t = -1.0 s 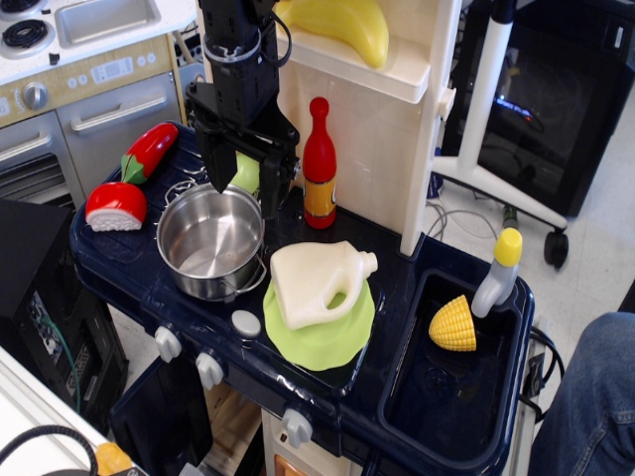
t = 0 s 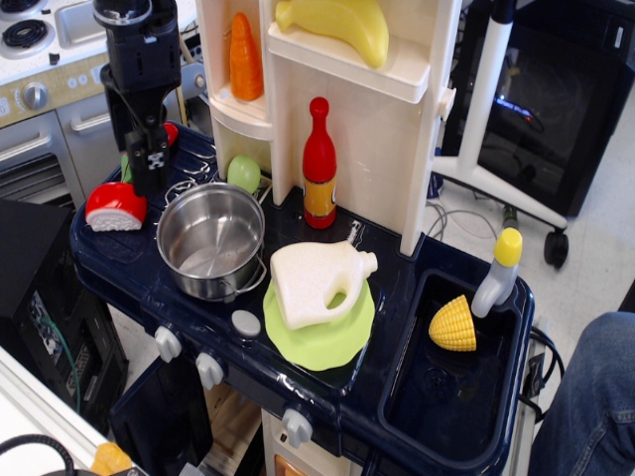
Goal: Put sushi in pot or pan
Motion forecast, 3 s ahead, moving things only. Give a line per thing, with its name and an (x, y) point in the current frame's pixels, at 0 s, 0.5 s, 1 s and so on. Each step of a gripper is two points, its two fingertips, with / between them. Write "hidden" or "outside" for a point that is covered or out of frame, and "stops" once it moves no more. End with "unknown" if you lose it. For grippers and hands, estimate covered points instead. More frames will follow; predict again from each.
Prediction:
red and white toy sushi: (116, 207) (116, 207) (116, 207) (113, 207) (111, 218) (112, 218) (118, 165)
black robot gripper: (127, 153)/(149, 195) (118, 176)/(131, 219) (112, 187)/(121, 232) (110, 188)/(117, 233) (109, 202)/(115, 247) (111, 208)/(117, 241) (118, 156)/(129, 187)

